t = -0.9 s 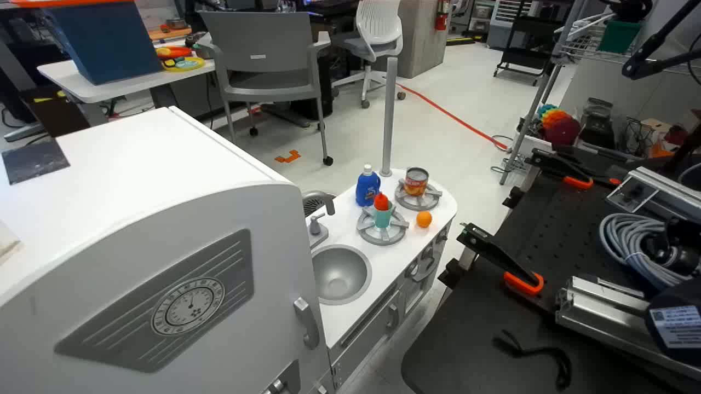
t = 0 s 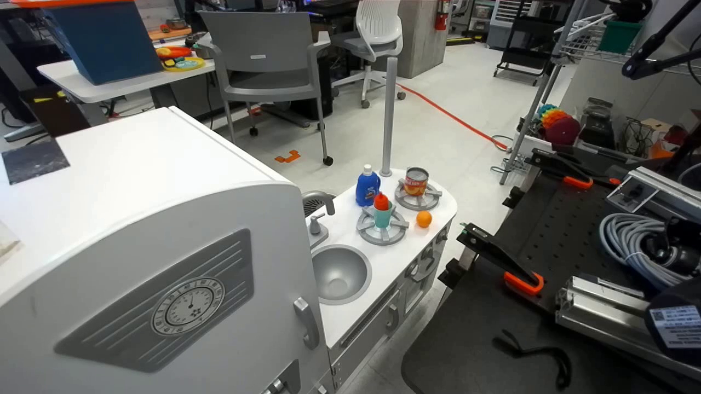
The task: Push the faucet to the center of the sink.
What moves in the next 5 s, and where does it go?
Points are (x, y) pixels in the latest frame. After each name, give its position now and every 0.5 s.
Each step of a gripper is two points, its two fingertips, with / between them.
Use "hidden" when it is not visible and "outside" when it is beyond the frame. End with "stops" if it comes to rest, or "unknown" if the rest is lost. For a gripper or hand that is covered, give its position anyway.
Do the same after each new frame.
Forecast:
gray toy faucet: (315, 208) (315, 208) (315, 208) (315, 208) (315, 208) (315, 208) (315, 208) (315, 208) (315, 208) (314, 212) (309, 221)
gripper: outside outside outside (429, 72)/(408, 82) (390, 130)/(375, 149) (361, 161)/(353, 181) (349, 180)/(348, 202) (338, 191)/(342, 214) (327, 205)/(336, 229) (327, 212)/(339, 235) (324, 240)/(342, 264)

